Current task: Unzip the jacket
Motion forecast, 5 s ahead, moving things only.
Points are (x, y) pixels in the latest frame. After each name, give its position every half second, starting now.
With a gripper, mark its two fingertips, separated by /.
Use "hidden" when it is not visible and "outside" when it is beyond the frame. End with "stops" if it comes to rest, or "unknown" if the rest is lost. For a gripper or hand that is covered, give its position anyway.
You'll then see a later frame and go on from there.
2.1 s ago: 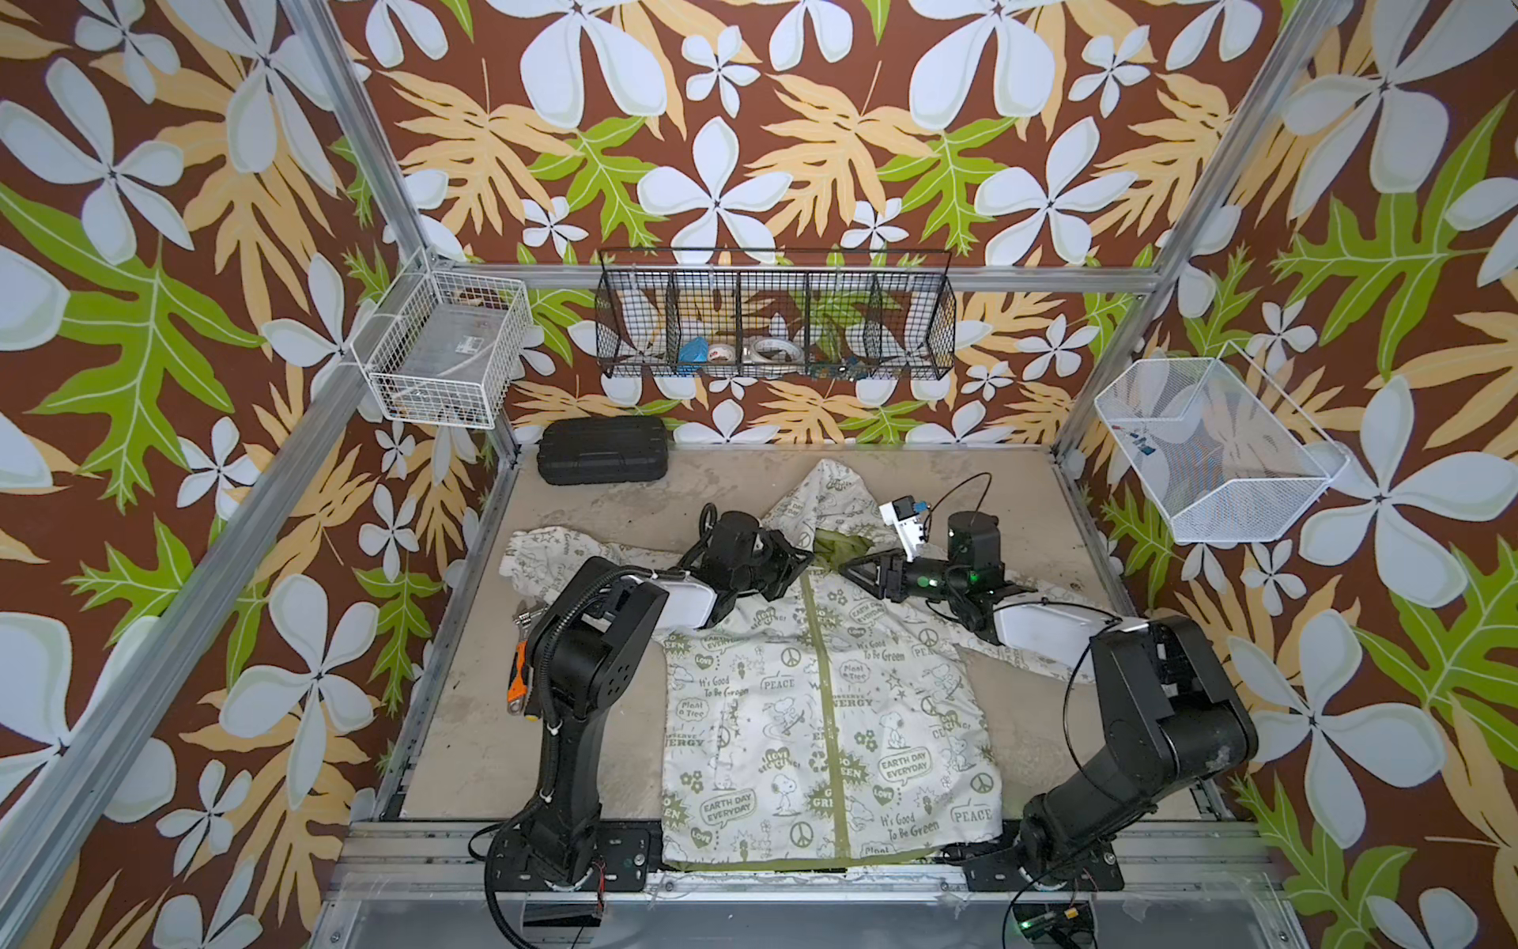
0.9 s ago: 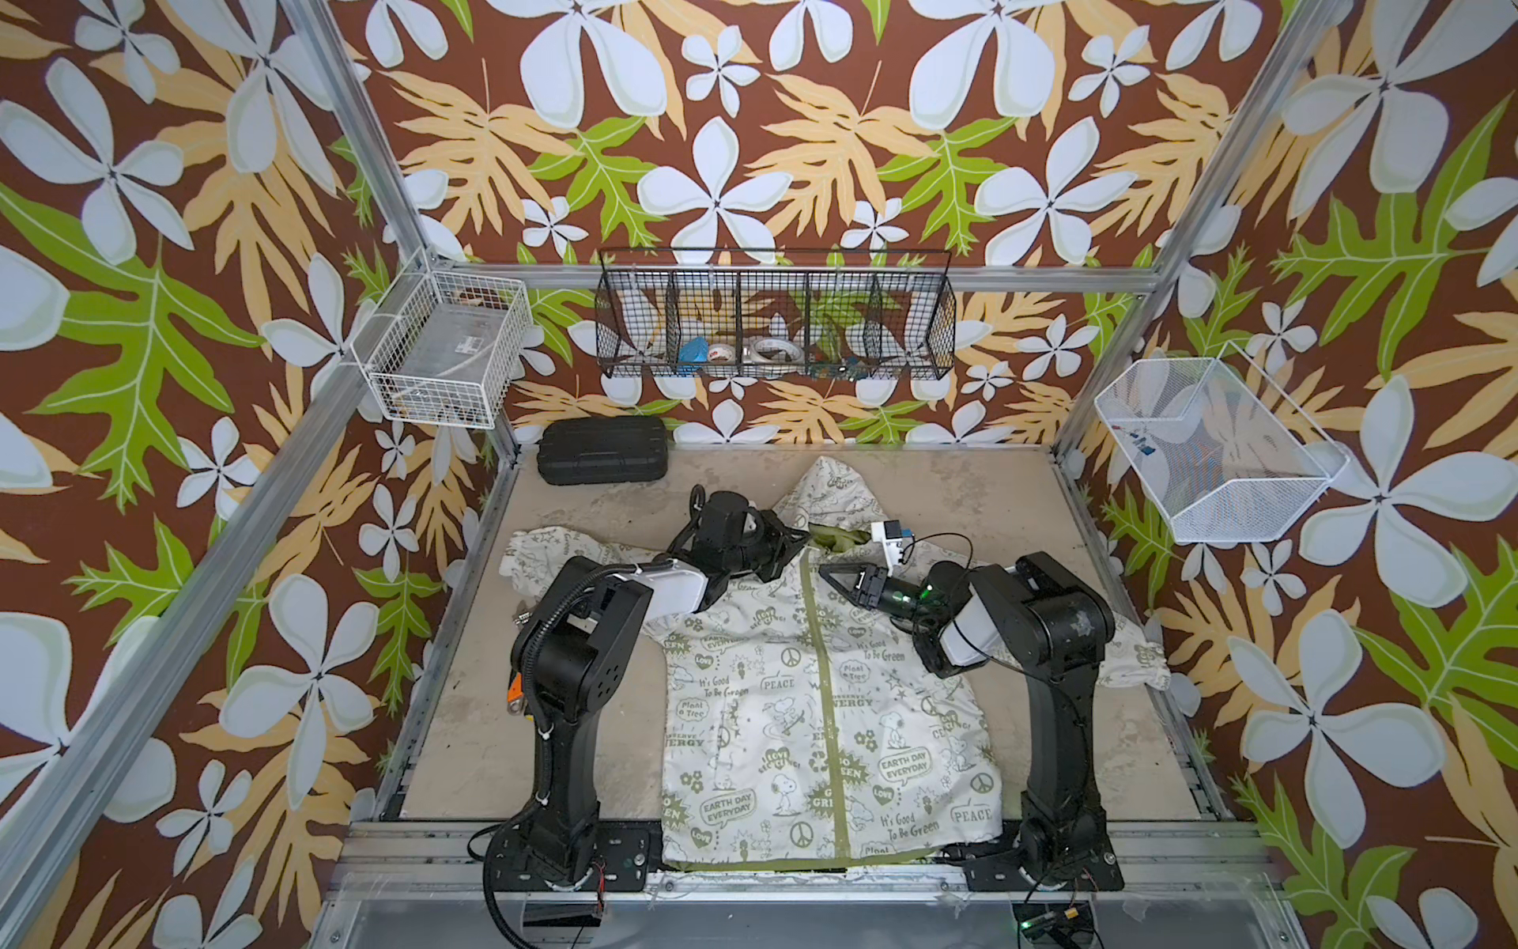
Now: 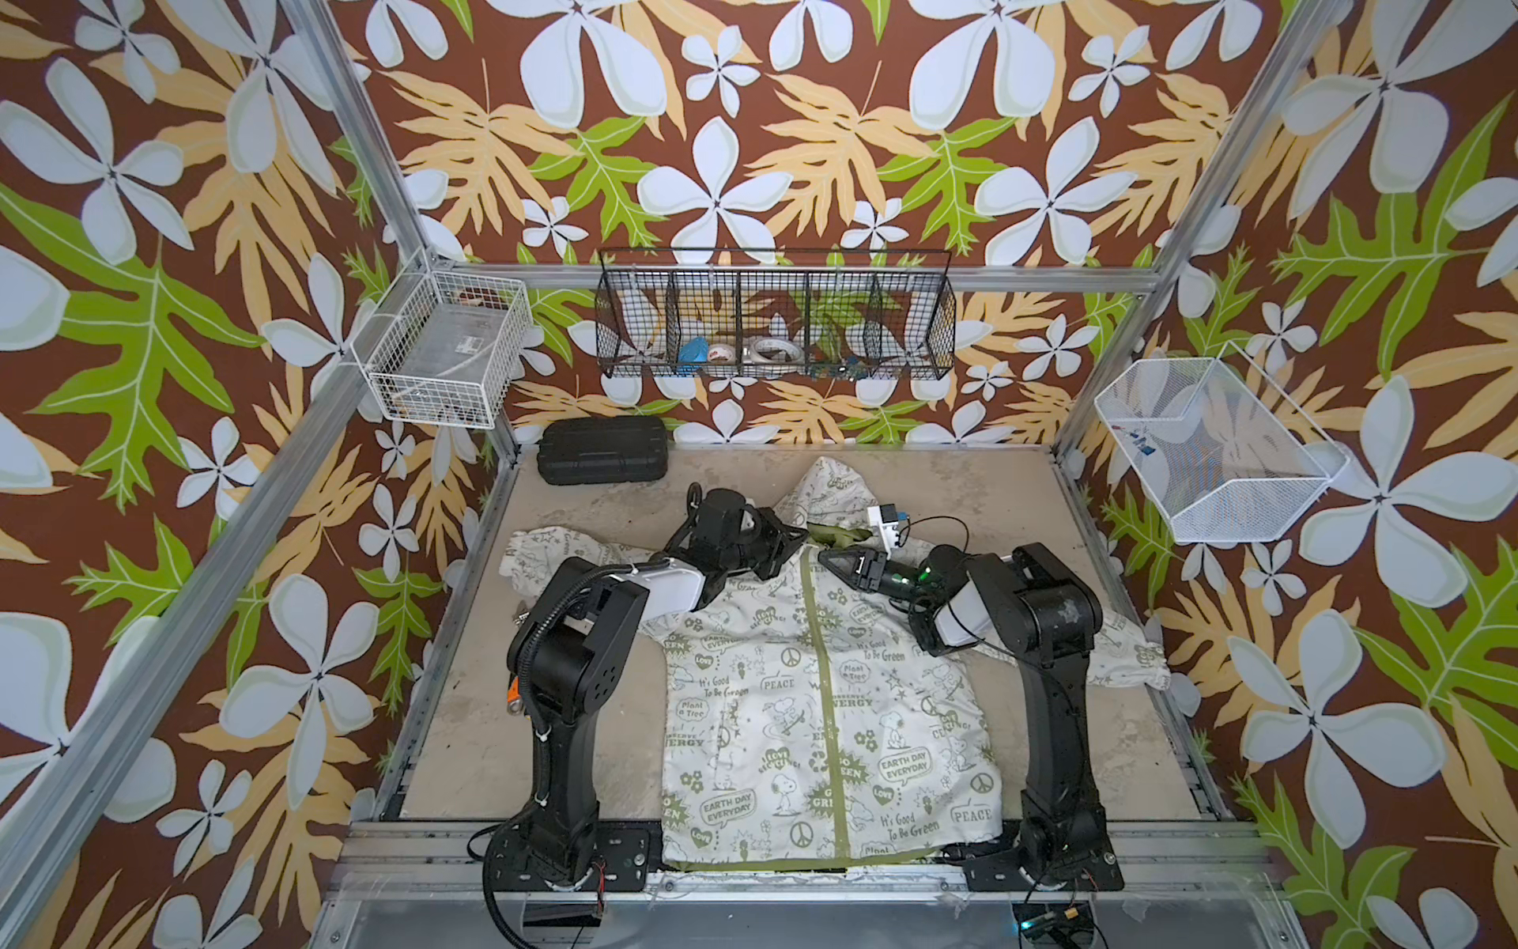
left gripper: (809, 531)/(806, 539) (809, 531)/(806, 539) (809, 531)/(806, 539) (811, 530)/(807, 538) (800, 500)/(791, 517) (791, 472)/(771, 501) (816, 515)/(790, 531) (825, 522)/(799, 539) (828, 527)/(804, 543) (823, 524)/(804, 539) (814, 515)/(803, 524)

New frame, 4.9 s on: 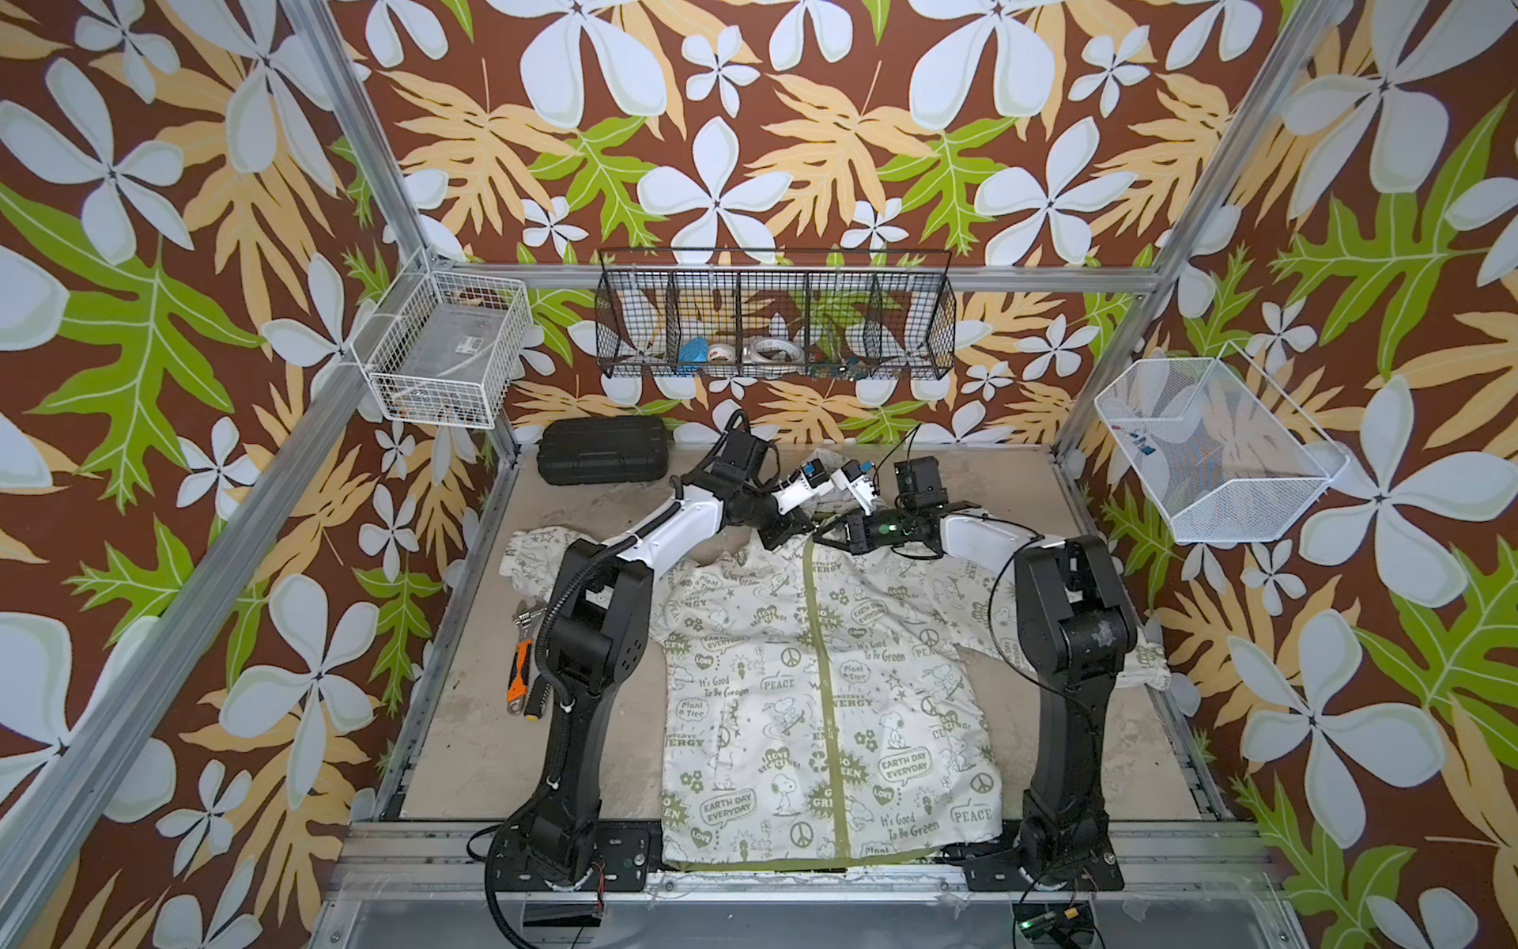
white and green printed jacket: (825, 674) (825, 657) stops
left gripper: (816, 522)/(804, 531) (804, 486)/(797, 496) (790, 470)/(784, 479) (782, 470)/(777, 480) (780, 474)/(776, 484) (780, 480)/(776, 490) (780, 473)/(776, 482) (775, 463)/(768, 478) (765, 477)/(755, 507) (752, 523)/(746, 561) (767, 618)/(758, 656)
right gripper: (811, 536)/(813, 541) (809, 539)/(811, 543) (800, 619)/(805, 623) (818, 704)/(823, 709) (841, 792)/(845, 797) (854, 809)/(859, 814) (856, 811)/(860, 816) (865, 811)/(878, 817) (856, 680)/(880, 690) (869, 521)/(890, 533) (844, 475)/(865, 487)

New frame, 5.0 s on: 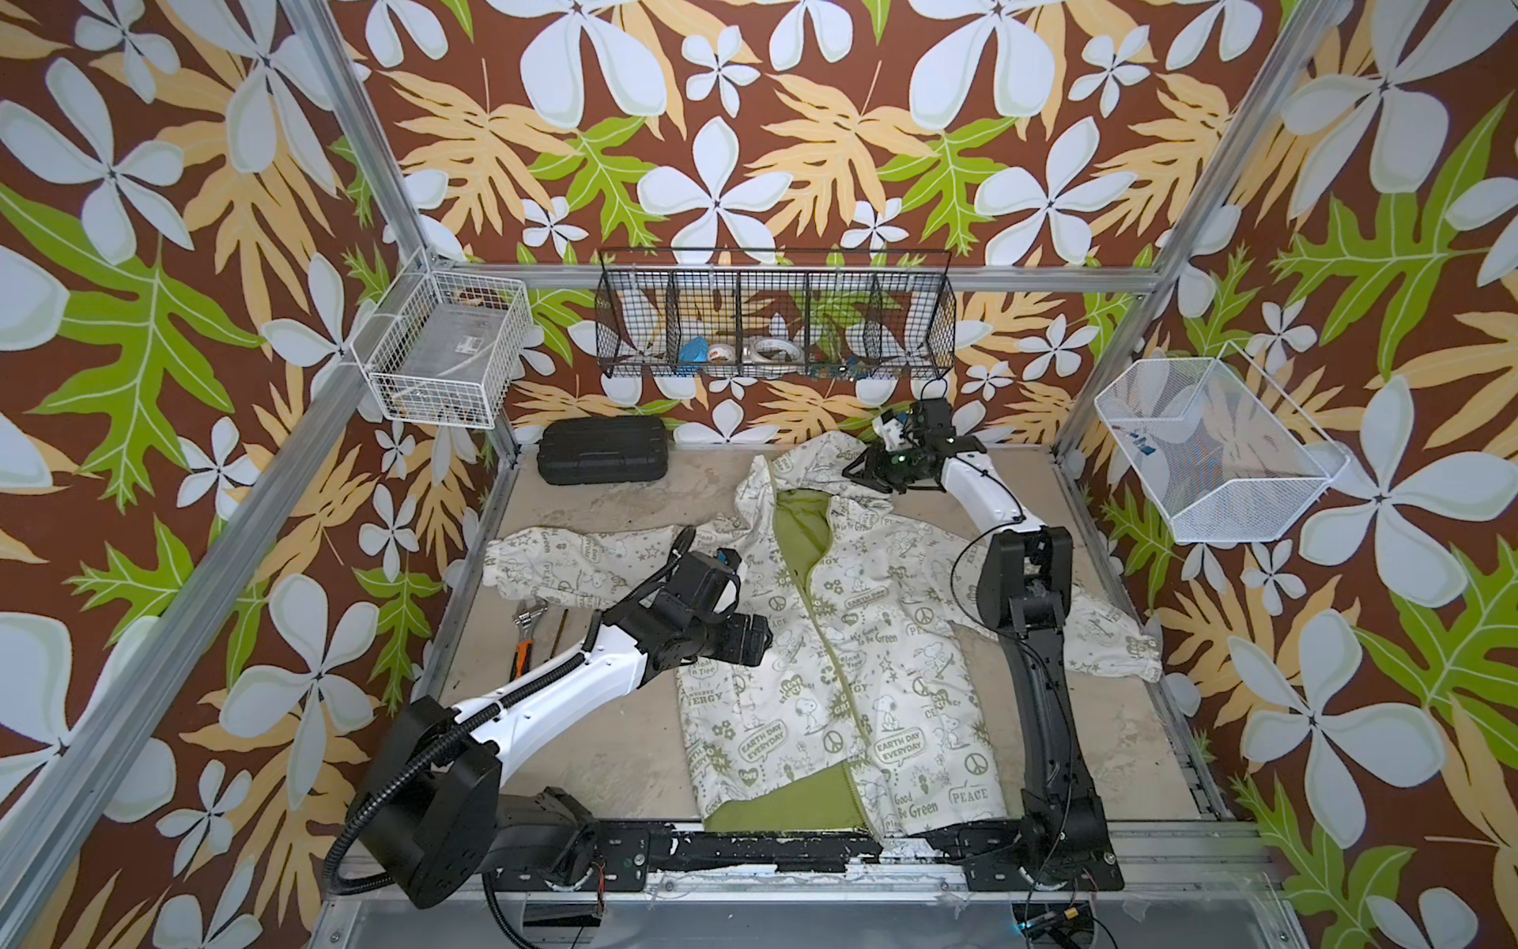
left gripper: (768, 624)/(759, 662) (786, 655)/(772, 692) (792, 690)/(775, 727) (804, 712)/(785, 750) (806, 704)/(789, 745) (778, 686)/(764, 734) (768, 690)/(754, 740) (756, 689)/(744, 739) (744, 687)/(735, 736) (726, 661)/(724, 708) (694, 578)/(701, 615)
right gripper: (842, 472)/(863, 484) (842, 481)/(862, 491) (817, 517)/(833, 525) (817, 513)/(832, 521) (845, 580)/(865, 591) (860, 713)/(883, 724) (854, 731)/(873, 738) (860, 765)/(878, 772) (865, 790)/(882, 798) (852, 686)/(873, 696) (867, 562)/(886, 571)

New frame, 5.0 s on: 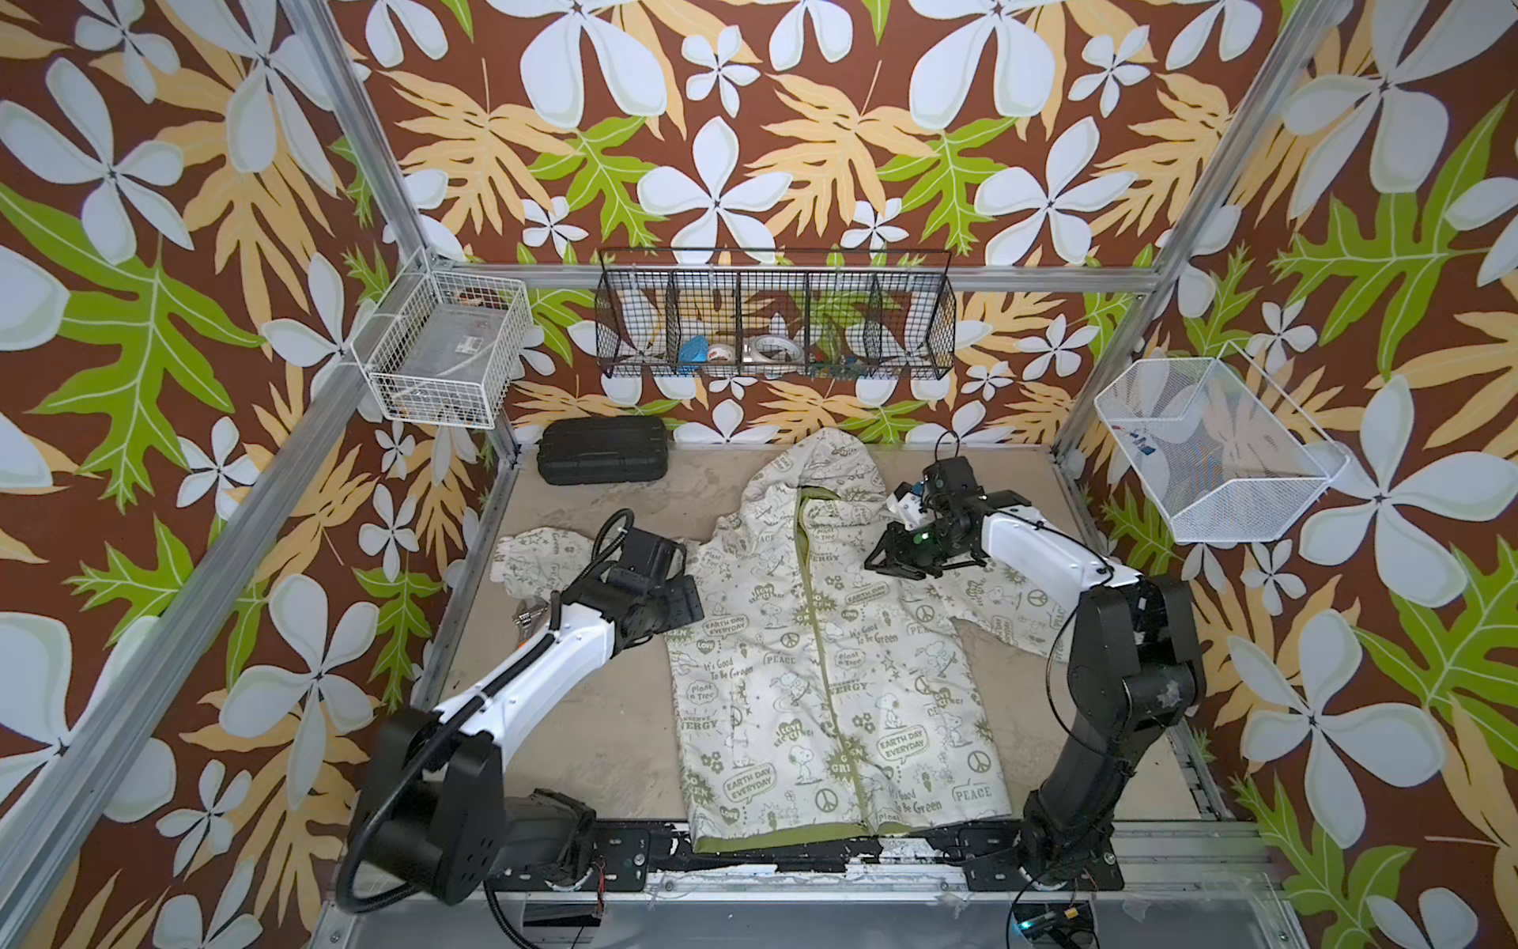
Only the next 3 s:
left gripper: (693, 581)/(700, 619) (716, 527)/(721, 548) (672, 494)/(685, 526) (618, 496)/(638, 550) (585, 535)/(619, 579) (571, 551)/(625, 556) (567, 579)/(626, 578)
right gripper: (863, 562)/(882, 572) (916, 553)/(934, 562) (944, 545)/(957, 564) (995, 553)/(994, 594) (984, 590)/(976, 635) (966, 578)/(960, 626) (961, 574)/(956, 624)

